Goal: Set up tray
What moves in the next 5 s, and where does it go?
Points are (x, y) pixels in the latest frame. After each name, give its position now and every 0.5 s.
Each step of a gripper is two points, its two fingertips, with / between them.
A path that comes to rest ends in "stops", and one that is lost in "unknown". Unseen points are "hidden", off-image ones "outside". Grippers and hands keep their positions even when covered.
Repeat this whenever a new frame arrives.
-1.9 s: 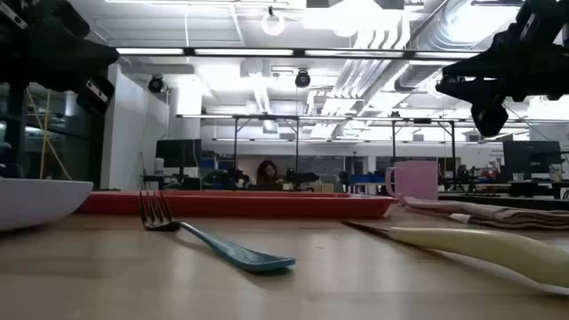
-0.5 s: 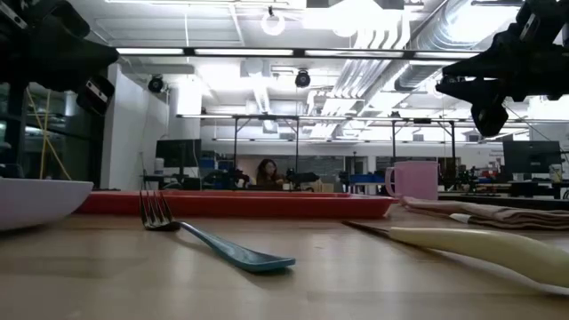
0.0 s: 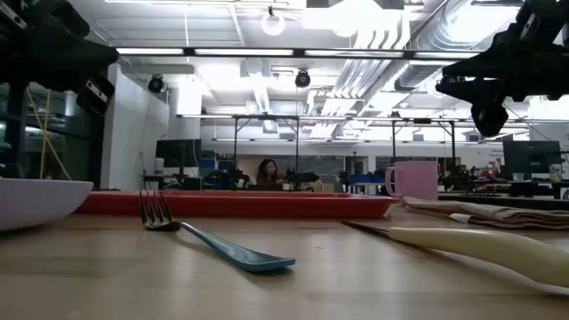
robot's left gripper: (118, 60)/(115, 56) (126, 62)/(124, 58) (129, 63)/(126, 59) (136, 68)/(134, 64) (143, 73)/(142, 70) (145, 64)/(145, 60) stops
robot's right gripper: (441, 75)/(438, 87) (441, 75)/(438, 87) (441, 70)/(437, 83) (443, 29)/(441, 39) (433, 21)/(437, 25) (415, 38)/(420, 39) (415, 78)/(422, 80) (411, 126)/(418, 126) (419, 147)/(425, 146) (422, 163)/(429, 162) (424, 176)/(430, 174)

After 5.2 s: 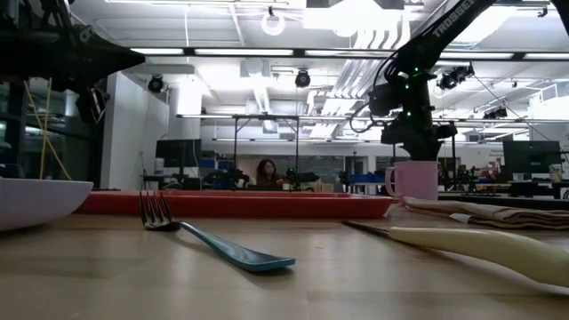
pink mug: (414, 183) (410, 182) (401, 155) (355, 118) (303, 79) (263, 76) (259, 74) (258, 75) (253, 72) stops
robot's left gripper: (146, 63)/(145, 59) (146, 63)/(145, 59) (148, 46)/(147, 42) (162, 32)/(162, 29) outside (219, 26)/(220, 25) (218, 40)/(222, 35) (221, 57)/(230, 49) (225, 62)/(231, 56) (227, 60)/(229, 58) (226, 62)/(228, 60)
robot's right gripper: (425, 175)/(428, 175) (428, 174)/(428, 174) (416, 143)/(416, 143) (346, 73)/(346, 73) (315, 76)/(315, 76) (282, 78)/(282, 78) (286, 81)/(286, 81) (280, 79)/(280, 79) (275, 76)/(275, 76) stops

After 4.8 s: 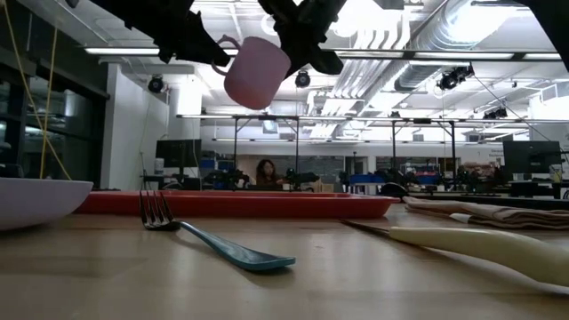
pink mug: (254, 72) (254, 72) (242, 93) (225, 124) (219, 129) (232, 124) (234, 117) (232, 115) (232, 114) (222, 112) (209, 113)
robot's left gripper: (227, 60)/(229, 58) (226, 62)/(228, 60) (216, 80)/(217, 79) (201, 107)/(203, 106) (196, 113)/(199, 113) (211, 111)/(213, 110) (212, 108)/(214, 107) (211, 107)/(213, 106) (212, 105)/(214, 104) (208, 110)/(209, 108) (187, 110)/(189, 108)
robot's right gripper: (277, 78)/(277, 78) (268, 72)/(271, 74) (260, 63)/(267, 71) (265, 35)/(270, 43) (304, 55)/(308, 59) (315, 64)/(320, 67) (329, 70)/(334, 71) (340, 62)/(345, 63) (347, 52)/(352, 54) (369, 48)/(373, 53) (377, 55)/(381, 61)

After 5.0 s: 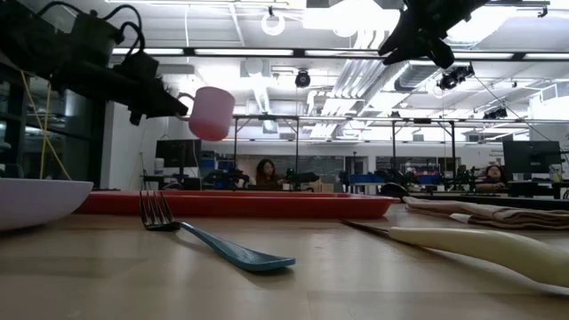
pink mug: (209, 113) (197, 117) (196, 116) (193, 117) (191, 119) (186, 128) (181, 138) (184, 141) (186, 152) (184, 167) (183, 172)
robot's left gripper: (187, 110)/(189, 108) (175, 117)/(176, 114) (175, 114)/(176, 111) (175, 109)/(176, 106) (169, 118)/(170, 116) (162, 133)/(164, 131) (156, 141)/(159, 139) (164, 139)/(167, 137) (166, 149)/(169, 148) (164, 162)/(166, 161) (161, 169)/(164, 168)
robot's right gripper: (377, 55)/(381, 61) (375, 49)/(379, 55) (382, 57)/(386, 64) (409, 54)/(411, 62) (414, 57)/(417, 65) stops

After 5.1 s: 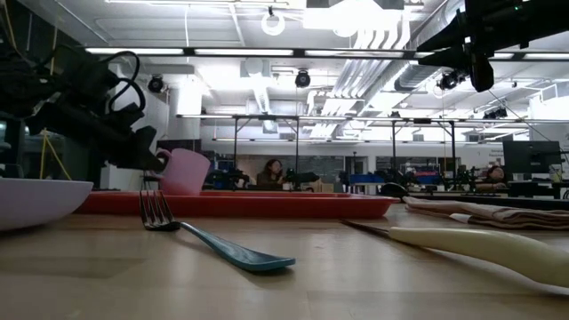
robot's left gripper: (161, 169)/(164, 169) (157, 176)/(163, 175) (152, 183)/(157, 183) (141, 179)/(146, 178) (132, 140)/(137, 137) (142, 105)/(145, 98) (149, 82)/(150, 73) (154, 70)/(155, 59) (173, 55)/(174, 45) (173, 38)/(173, 28) (104, 52)/(102, 38)
robot's right gripper: (414, 53)/(416, 61) (414, 53)/(416, 61) (414, 53)/(416, 61) (414, 53)/(416, 61) (414, 56)/(416, 64) (418, 62)/(420, 70) (427, 67)/(430, 75) (433, 74)/(435, 81) (438, 79)/(441, 86) (446, 77)/(449, 84) (446, 77)/(449, 84)

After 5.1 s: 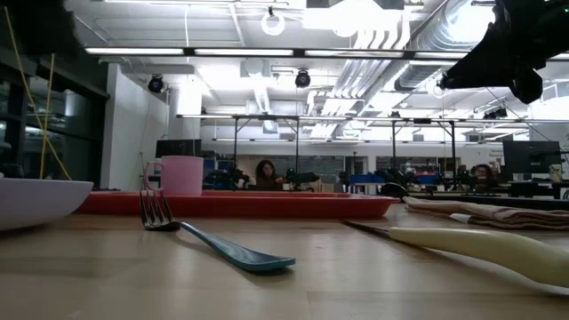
robot's left gripper: (82, 60)/(80, 47) (19, 111)/(13, 104) outside outside outside outside outside (5, 122)/outside (5, 126)/outside outside (8, 118)/outside
robot's right gripper: (446, 77)/(449, 84) (445, 75)/(448, 82) (445, 74)/(448, 81) (445, 74)/(448, 81) (452, 79)/(455, 86) (465, 67)/(464, 76) (467, 76)/(464, 86) (476, 52)/(470, 63) (477, 56)/(470, 67) (490, 53)/(481, 65) (490, 53)/(480, 64)

